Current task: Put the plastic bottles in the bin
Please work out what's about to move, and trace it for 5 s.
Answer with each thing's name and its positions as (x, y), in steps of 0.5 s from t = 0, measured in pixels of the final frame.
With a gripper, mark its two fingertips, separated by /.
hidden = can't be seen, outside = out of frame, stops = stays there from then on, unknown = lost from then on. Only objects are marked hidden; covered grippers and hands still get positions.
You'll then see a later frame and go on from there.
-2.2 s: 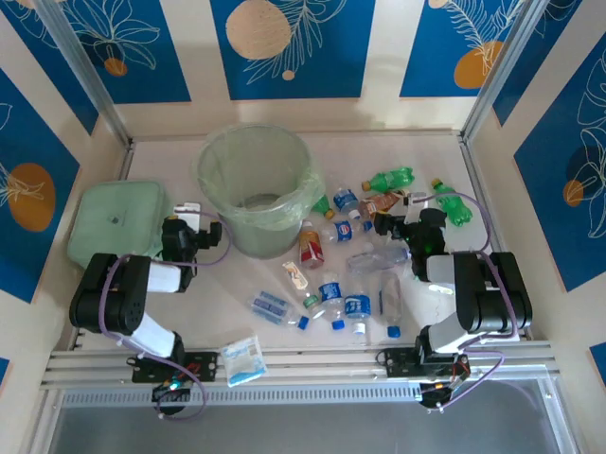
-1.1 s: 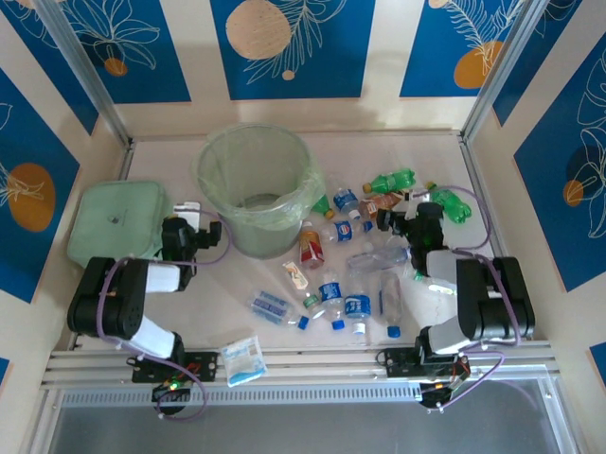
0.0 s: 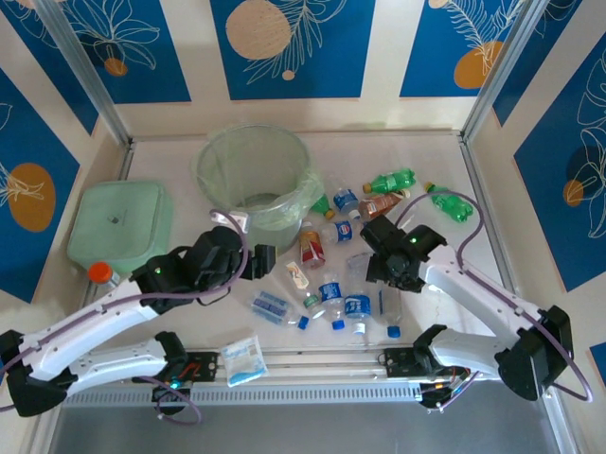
clear bottle with blue cap: (390, 303) (390, 303) (389, 304) (387, 305) (378, 258) (350, 202) (293, 152) (253, 158) (253, 193) (258, 202) (258, 202)
robot's left gripper: (242, 244)/(270, 249) (250, 248)/(276, 253) (247, 253)/(272, 258) (247, 253)/(272, 258) (246, 258)/(270, 262) (234, 259)/(259, 263) (231, 266)/(257, 268) (227, 268)/(253, 270) (220, 269)/(248, 270) (227, 277)/(260, 282) (238, 295)/(273, 296)
robot's right gripper: (380, 276)/(409, 281) (381, 298)/(406, 304) (381, 300)/(401, 306) (382, 303)/(398, 306) (378, 278)/(396, 282) (347, 190)/(365, 193) (284, 144)/(302, 144) (243, 157)/(260, 156) (237, 169)/(263, 167) (252, 146)/(283, 143) (377, 190)/(406, 199)

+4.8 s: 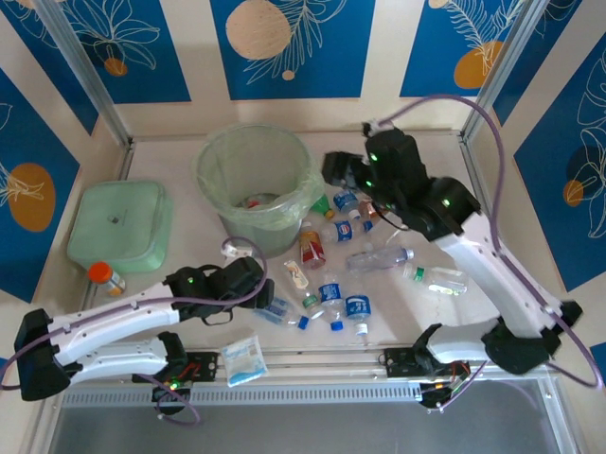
blue-capped bottle with pale blue label: (276, 309) (278, 308) (279, 306) (280, 305) (271, 301) (265, 300) (264, 299) (263, 297) (265, 276) (259, 197) (259, 183)
robot's left gripper: (233, 285)/(266, 288) (247, 305)/(283, 307) (249, 312)/(285, 311) (264, 301)/(300, 300) (253, 297)/(288, 297) (244, 304)/(273, 301) (249, 302)/(271, 301) (251, 301)/(269, 300) (261, 282)/(281, 286) (244, 196)/(269, 200) (248, 154)/(275, 157)
robot's right gripper: (330, 161)/(361, 164) (396, 234)/(422, 249) (391, 238)/(415, 253) (389, 240)/(413, 255) (389, 241)/(411, 255) (389, 244)/(410, 258) stops

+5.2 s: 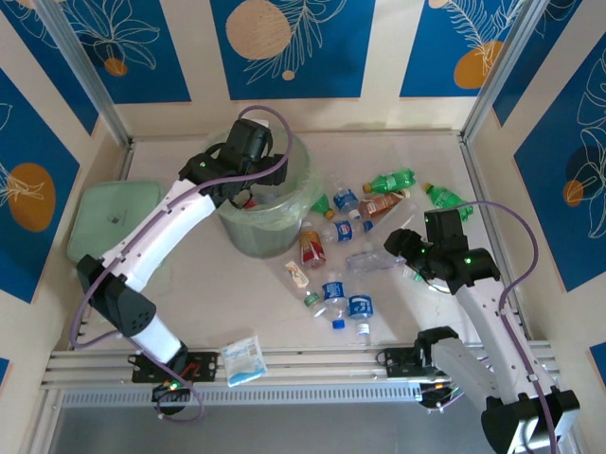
green soda bottle: (449, 202) (449, 202) (449, 202) (449, 202) (448, 203) (439, 202) (435, 203) (436, 204) (435, 200) (426, 185) (396, 170)
green soda bottle: (390, 182) (390, 182) (390, 182) (390, 182) (390, 182) (390, 181) (387, 177) (383, 170) stops
robot's left gripper: (244, 159)/(277, 163) (246, 153)/(283, 159) (284, 228)/(314, 248) (277, 270)/(306, 285) (280, 271)/(309, 286) (279, 273)/(308, 287) (277, 272)/(306, 286) (277, 274)/(306, 287) (278, 278)/(307, 291) (280, 275)/(309, 288) (283, 271)/(313, 284)
robot's right gripper: (393, 244)/(413, 259) (393, 246)/(415, 261) (429, 207)/(452, 229) (443, 182)/(464, 205) (444, 174)/(465, 193) (430, 193)/(451, 212) (422, 203)/(441, 217) (425, 209)/(441, 220) (427, 202)/(443, 213) (414, 187)/(432, 197) (386, 167)/(407, 175)

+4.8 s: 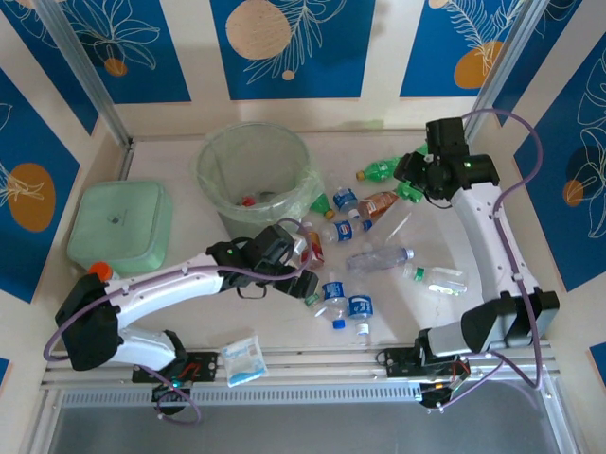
green soda bottle: (417, 174) (364, 164) (312, 154) (284, 162) (272, 182) (262, 199) stops
robot's left gripper: (282, 272)/(312, 285) (283, 271)/(313, 284) (285, 270)/(315, 283) (286, 269)/(316, 282) (284, 268)/(313, 281) (285, 263)/(314, 276) (314, 243)/(343, 265) (302, 256)/(330, 278) (281, 281)/(314, 289) (283, 279)/(317, 279) (284, 284)/(314, 282)
robot's right gripper: (404, 174)/(424, 183) (356, 161)/(379, 165) (295, 165)/(318, 163) (261, 156)/(285, 153) (252, 161)/(284, 156) (289, 144)/(325, 142) (399, 182)/(433, 196) (399, 233)/(427, 250) (399, 236)/(425, 253) stops

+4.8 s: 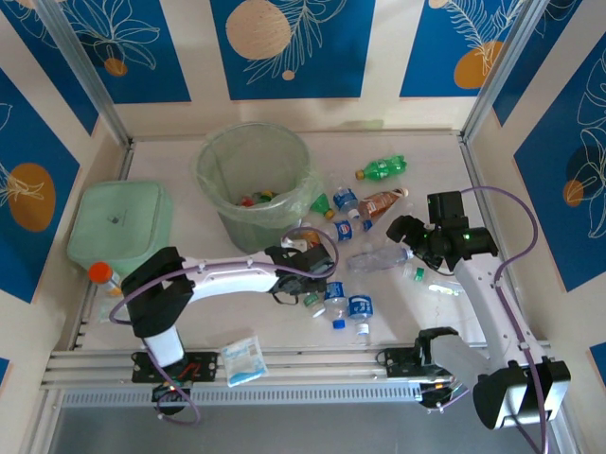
clear tea bottle with floral label: (301, 287) (301, 288) (300, 290) (297, 292) (310, 264) (323, 235) (291, 169) (266, 163) (265, 191) stops
robot's left gripper: (283, 282)/(316, 280) (283, 288)/(311, 289) (284, 295)/(308, 302) (282, 306)/(297, 310) (281, 307)/(292, 312) (314, 260)/(326, 268) (284, 174)/(297, 178) (257, 155)/(269, 158) (248, 167)/(279, 172) (240, 157)/(279, 165) (287, 238)/(316, 260)
robot's right gripper: (396, 234)/(422, 251) (397, 233)/(422, 250) (397, 234)/(422, 251) (396, 234)/(422, 251) (398, 234)/(423, 250) (404, 233)/(430, 250) (400, 234)/(425, 250) (398, 238)/(424, 254) (397, 238)/(423, 254) (401, 229)/(428, 245) (405, 215)/(429, 231)

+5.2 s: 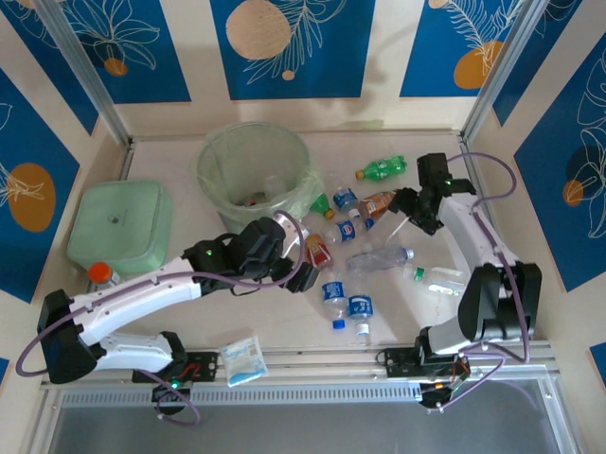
large clear square bottle: (389, 223) (389, 223) (393, 224) (397, 224) (401, 217) (402, 192) (353, 152) (294, 151) (266, 176) (254, 190) (252, 192)
unlabelled clear bottle with white cap: (379, 260) (379, 260) (385, 263) (392, 266) stops
robot's left gripper: (286, 251)/(314, 271) (290, 263)/(318, 282) (293, 265)/(320, 283) (293, 266)/(320, 283) (292, 267)/(318, 284) (286, 265)/(313, 282) (278, 262)/(305, 279) (275, 263)/(303, 279) (271, 264)/(299, 280) (271, 264)/(300, 280) (301, 273)/(329, 296)
robot's right gripper: (397, 211)/(421, 225) (379, 219)/(404, 230) (381, 228)/(402, 238) (387, 227)/(405, 235) (393, 220)/(409, 228) (398, 194)/(415, 203) (348, 156)/(369, 159) (274, 146)/(295, 143) (257, 151)/(284, 147) (275, 147)/(305, 144) (401, 192)/(426, 206)

